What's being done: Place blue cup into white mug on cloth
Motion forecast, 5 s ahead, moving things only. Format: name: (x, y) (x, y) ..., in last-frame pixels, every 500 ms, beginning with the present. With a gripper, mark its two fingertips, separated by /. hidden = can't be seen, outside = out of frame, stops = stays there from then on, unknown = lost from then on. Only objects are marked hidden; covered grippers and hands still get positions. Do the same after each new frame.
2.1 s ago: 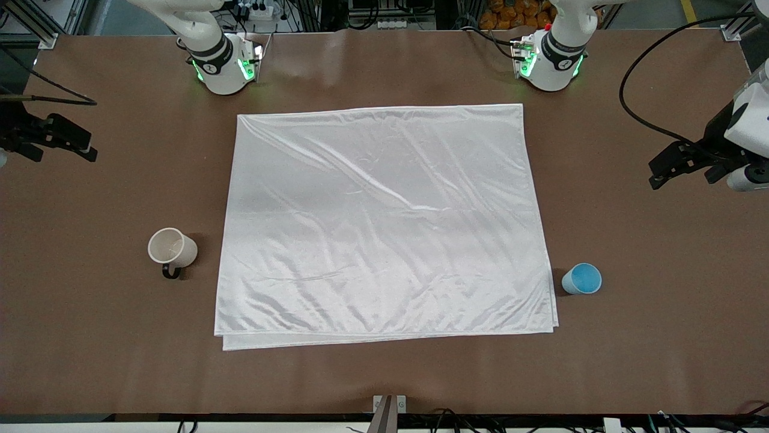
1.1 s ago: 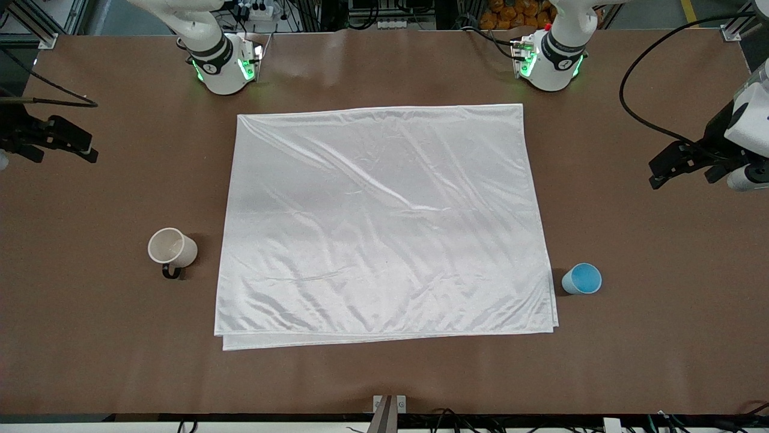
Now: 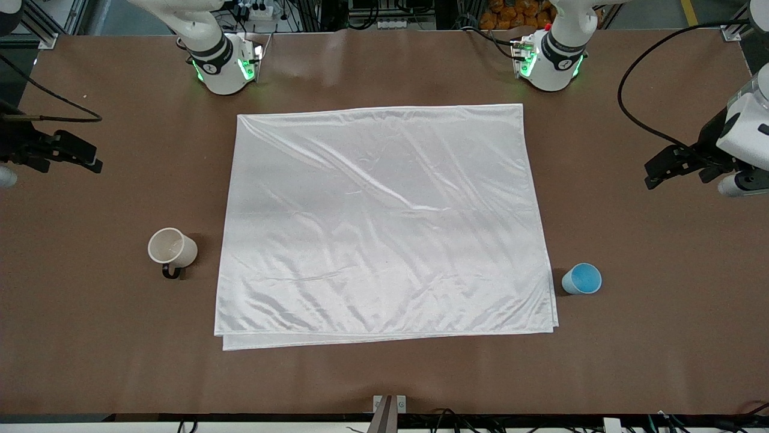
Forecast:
white mug: (173, 249) (173, 249) (173, 249) (173, 249) (173, 249) (173, 249) (173, 249) (174, 249) (177, 248) (209, 246) (270, 237)
robot's left gripper: (649, 186)/(699, 179) (648, 205)/(694, 197) (635, 231)/(677, 223) (620, 249)/(659, 242) (613, 266)/(649, 259) (604, 278)/(638, 270) (593, 281)/(625, 274) (584, 280)/(615, 273) (581, 280)/(612, 274) (581, 280)/(607, 275) (586, 280)/(598, 277)
robot's right gripper: (51, 168)/(99, 168) (65, 196)/(110, 198) (86, 240)/(125, 243) (108, 260)/(144, 262) (130, 268)/(162, 271) (144, 272)/(175, 275) (152, 268)/(181, 270) (162, 266)/(176, 267) (171, 267)/(174, 267) (198, 269)/(201, 269) (267, 261)/(270, 262)

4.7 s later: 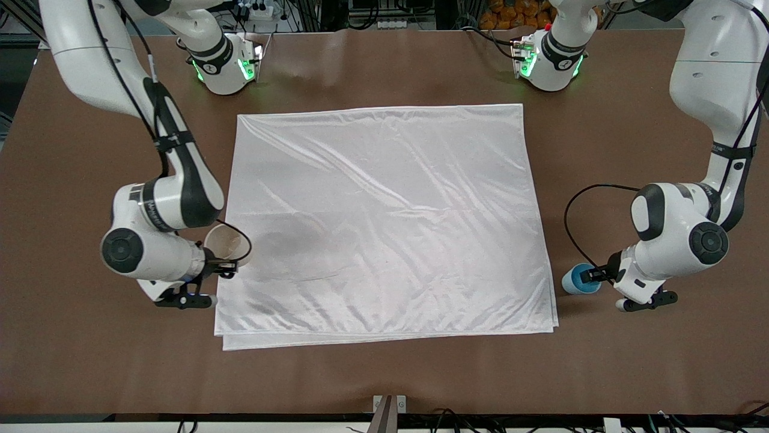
white mug: (227, 244) (299, 232) (330, 226) (361, 220) (377, 218) stops
blue cup: (582, 279) (582, 279) (588, 282) (594, 285) (595, 282) (586, 274) (555, 256) (506, 230) (443, 209) (400, 201) (380, 204)
robot's left gripper: (583, 280)/(603, 275) (590, 279)/(594, 278) (592, 280)/(593, 279) (603, 285)/(604, 285) (609, 284)/(610, 284) (601, 275)/(602, 275) (573, 257)/(575, 257) (518, 229)/(520, 228) (455, 201)/(457, 200) (416, 198)/(417, 197) (387, 198)/(388, 197)
robot's right gripper: (224, 268)/(227, 268) (290, 256)/(294, 257) (337, 252)/(340, 253) (362, 239)/(366, 240) (367, 238)/(370, 239) (371, 241)/(378, 243) (363, 240)/(385, 247) (333, 252)/(359, 263) (256, 268)/(286, 279) (170, 279)/(203, 286) (111, 275)/(148, 278)

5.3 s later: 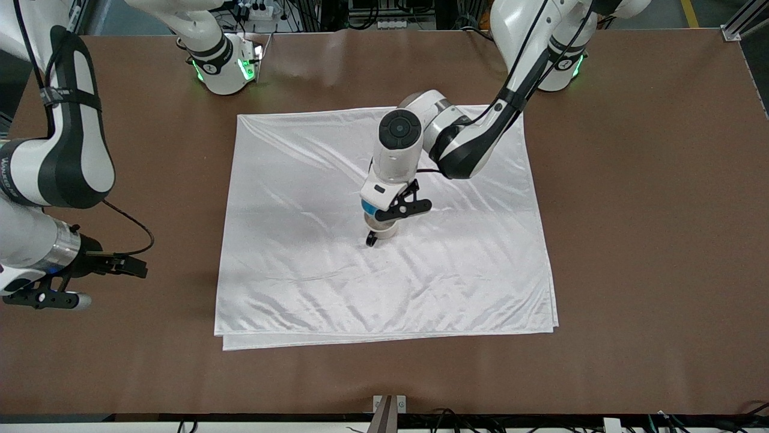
robot's left gripper: (388, 201)/(390, 201) (389, 203)/(391, 203) (382, 207)/(401, 203) (382, 220)/(416, 211) (433, 221)/(472, 208) (518, 206)/(561, 190) (605, 183)/(655, 174) (652, 172)/(705, 165) (663, 161)/(716, 154) (662, 152)/(714, 144) (672, 155)/(724, 147)
robot's right gripper: (106, 270)/(143, 273) (86, 243)/(126, 246) (67, 208)/(110, 211) (54, 176)/(99, 178) (71, 158)/(117, 161) (77, 155)/(123, 157) (79, 153)/(125, 155) (79, 153)/(125, 155) (42, 158)/(91, 163) (7, 158)/(60, 164) (5, 159)/(60, 163)

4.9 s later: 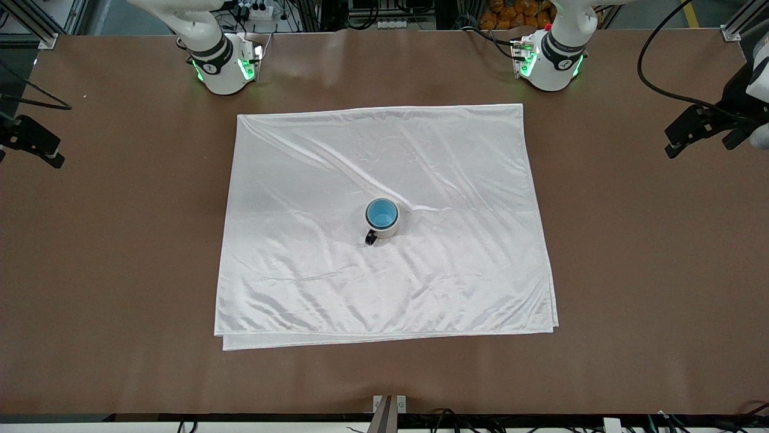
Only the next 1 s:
robot's left gripper: (670, 155)/(722, 147) (668, 156)/(720, 148) (657, 162)/(706, 155)

